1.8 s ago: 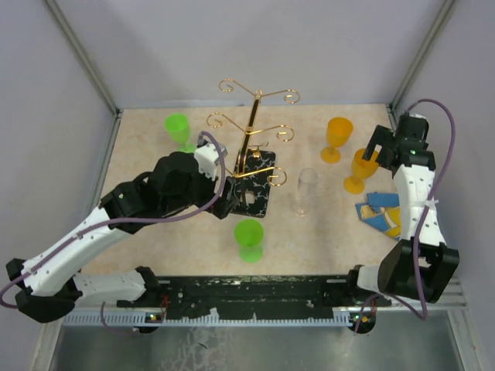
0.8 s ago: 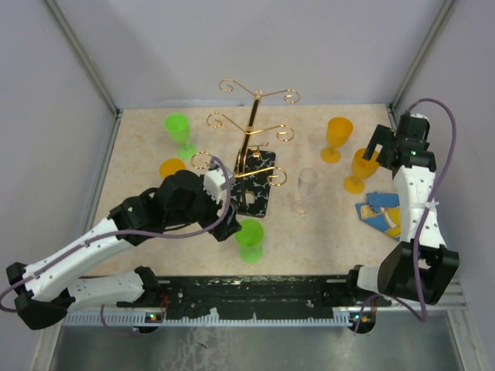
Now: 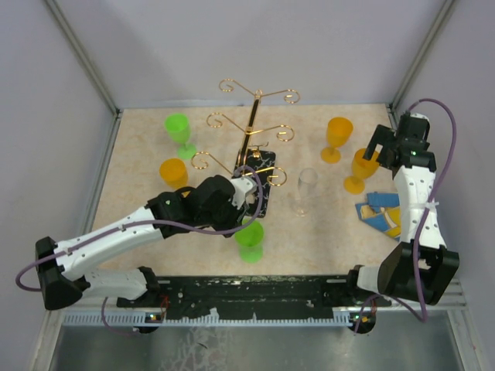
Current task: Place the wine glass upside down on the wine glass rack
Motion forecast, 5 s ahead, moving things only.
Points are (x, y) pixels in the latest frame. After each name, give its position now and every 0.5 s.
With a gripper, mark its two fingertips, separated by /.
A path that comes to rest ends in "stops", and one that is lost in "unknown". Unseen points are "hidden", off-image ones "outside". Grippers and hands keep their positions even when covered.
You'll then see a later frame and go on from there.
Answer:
green wine glass: (249, 240) (250, 242) (257, 235) (272, 214) (269, 155) (266, 114) (266, 105) (270, 103) (272, 103) (273, 101) (275, 94)
robot's left gripper: (234, 220)/(241, 228) (238, 225)/(238, 225) (247, 223)/(247, 223) (257, 205)/(257, 205) (236, 151)/(236, 151) (236, 115)/(236, 115) (236, 112)/(236, 112) (242, 113)/(242, 113) (241, 112)/(241, 112) (246, 114)/(246, 114) (252, 118)/(252, 118)
robot's right gripper: (371, 156)/(400, 167) (372, 155)/(401, 166) (369, 155)/(397, 167) (362, 152)/(389, 164) (357, 144)/(383, 157) (336, 120)/(351, 127) (312, 102)/(315, 106) (290, 92)/(292, 97) (282, 84)/(284, 89) (279, 79)/(280, 80) (275, 70)/(276, 72)

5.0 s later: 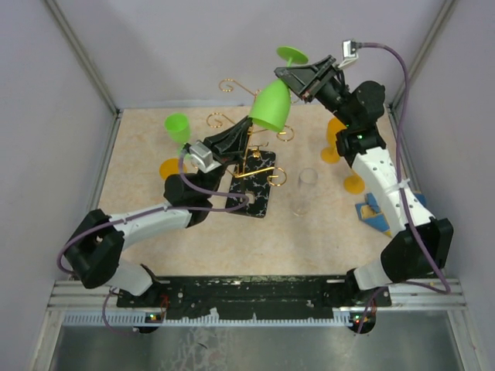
green wine glass: (275, 94) (276, 90) (296, 93) (313, 106) (314, 128) (299, 127) (290, 130) (286, 130) (281, 128) (287, 130) (290, 132)
robot's left gripper: (252, 118)/(252, 118) (259, 123)/(259, 123) (236, 115)/(260, 134) (212, 114)/(240, 135) (207, 116)/(237, 137) (205, 116)/(236, 137) (197, 119)/(228, 139) (195, 121)/(227, 141) (194, 121)/(226, 140) (196, 121)/(228, 141) (198, 122)/(229, 141)
robot's right gripper: (274, 70)/(275, 72) (271, 65)/(272, 66) (275, 72)/(277, 72) (322, 74)/(325, 74) (314, 106)/(317, 105) (291, 109)/(294, 109) (287, 113)/(289, 112) (284, 114)/(286, 114) (279, 114)/(281, 113) (291, 115)/(293, 114) (290, 115)/(292, 114)

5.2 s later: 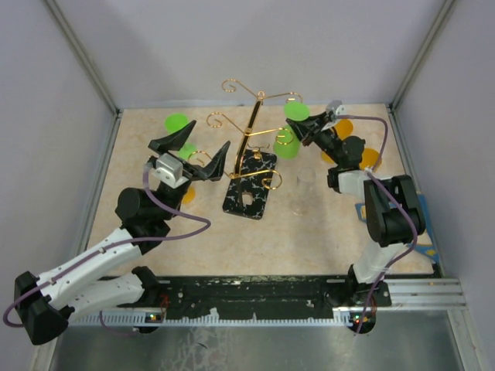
green wine glass: (290, 132) (290, 128) (289, 128) (286, 123) (285, 122) (282, 120) (281, 118) (280, 116) stops
robot's right gripper: (288, 118)/(290, 116) (286, 115)/(287, 114) (284, 116)/(286, 115) (282, 112)/(283, 111) (280, 111)/(281, 109) (275, 108)/(277, 107) (276, 105)/(277, 104) (276, 103)/(278, 102) (275, 101)/(278, 99) stops

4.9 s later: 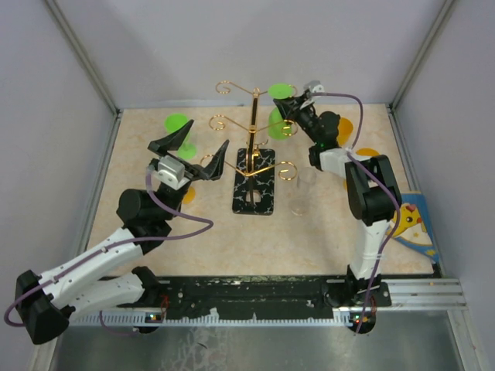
green wine glass: (280, 113) (281, 110) (285, 108) (288, 109) stops
robot's left gripper: (195, 121)/(228, 140) (195, 121)/(228, 140) (195, 121)/(228, 140) (195, 121)/(228, 140) (195, 121)/(228, 140) (197, 121)/(229, 140) (199, 122)/(231, 141) (200, 123)/(231, 142) (198, 115)/(230, 133) (198, 109)/(231, 122) (203, 114)/(235, 128)
robot's right gripper: (276, 98)/(278, 97) (278, 96)/(282, 95) (284, 96)/(287, 95) (288, 99)/(291, 98) (287, 101)/(289, 99) (283, 103)/(291, 100) (291, 100)/(300, 96) (300, 117)/(315, 111) (322, 131)/(337, 129) (318, 164)/(331, 162) (315, 177)/(324, 176)

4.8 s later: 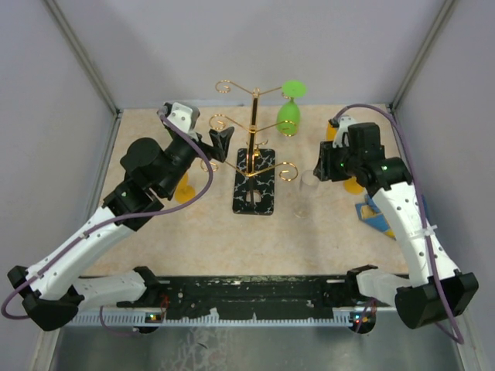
clear champagne flute: (306, 191) (314, 185) (324, 173) (346, 116) (314, 87) (266, 82) (237, 89) (234, 98) (232, 102) (227, 96) (203, 84)
robot's left gripper: (202, 113)/(233, 127) (205, 115)/(236, 128) (207, 107)/(238, 112) (217, 93)/(241, 90) (224, 93)/(232, 76) (236, 96)/(234, 75) (235, 95)/(233, 76) (231, 93)/(229, 77) (229, 92)/(227, 82) (224, 84)/(223, 80) (198, 69)/(199, 67)
robot's right gripper: (315, 172)/(325, 171) (320, 177)/(322, 177) (339, 156)/(340, 156) (372, 111)/(372, 110) (343, 88)/(344, 87) (289, 82)/(289, 82) (262, 92)/(263, 91) (255, 101)/(256, 101) (251, 110)/(252, 109) (253, 112)/(254, 111) (254, 117)/(267, 108)

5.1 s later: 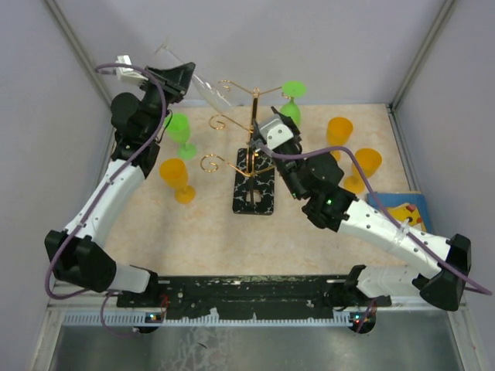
clear champagne flute: (198, 82) (190, 88) (183, 95) (187, 105) (193, 109) (206, 113) (220, 113) (228, 109) (230, 104) (229, 100) (226, 104)
robot's left gripper: (191, 65)/(192, 63) (173, 61)/(176, 62) (185, 85)/(188, 87) (194, 96)/(197, 98) (200, 100)/(202, 102) (214, 111)/(216, 113) (224, 107)/(226, 109) (231, 101)/(233, 104) (234, 97)/(236, 99) (231, 94)/(233, 96) (224, 98)/(226, 100)
robot's right gripper: (255, 117)/(271, 107) (260, 125)/(287, 109) (274, 132)/(311, 116) (284, 132)/(321, 119) (283, 134)/(320, 120) (283, 134)/(320, 120) (284, 136)/(321, 123) stops

